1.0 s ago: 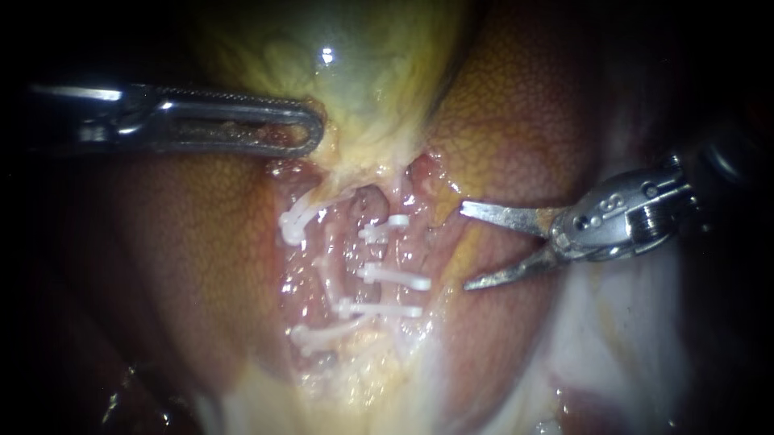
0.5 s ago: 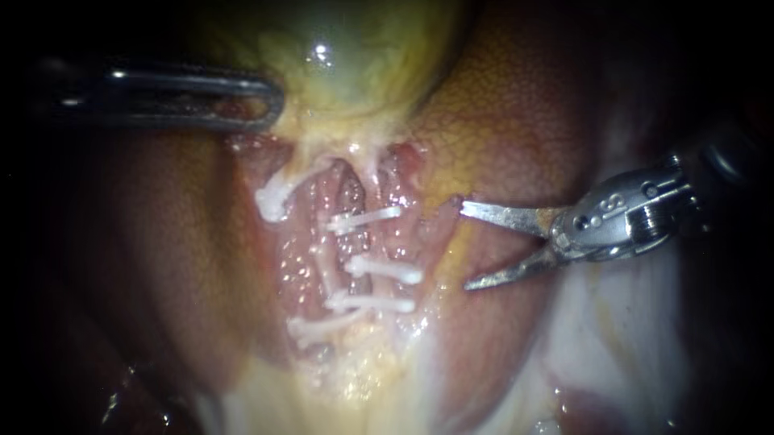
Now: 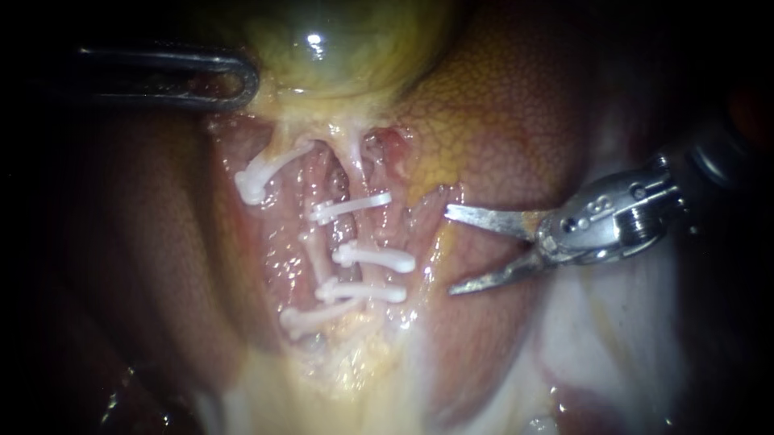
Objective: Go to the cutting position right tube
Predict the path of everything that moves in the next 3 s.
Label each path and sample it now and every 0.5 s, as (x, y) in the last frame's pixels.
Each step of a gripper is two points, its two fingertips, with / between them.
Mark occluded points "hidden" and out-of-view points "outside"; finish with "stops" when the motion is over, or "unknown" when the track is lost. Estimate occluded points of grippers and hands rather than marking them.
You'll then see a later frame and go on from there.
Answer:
right gripper: (446, 211)/(450, 291) (416, 201)/(409, 268) (401, 187)/(397, 245) (385, 211)/(376, 260) (345, 226)/(350, 273) (302, 235)/(325, 282) (282, 238)/(310, 284)

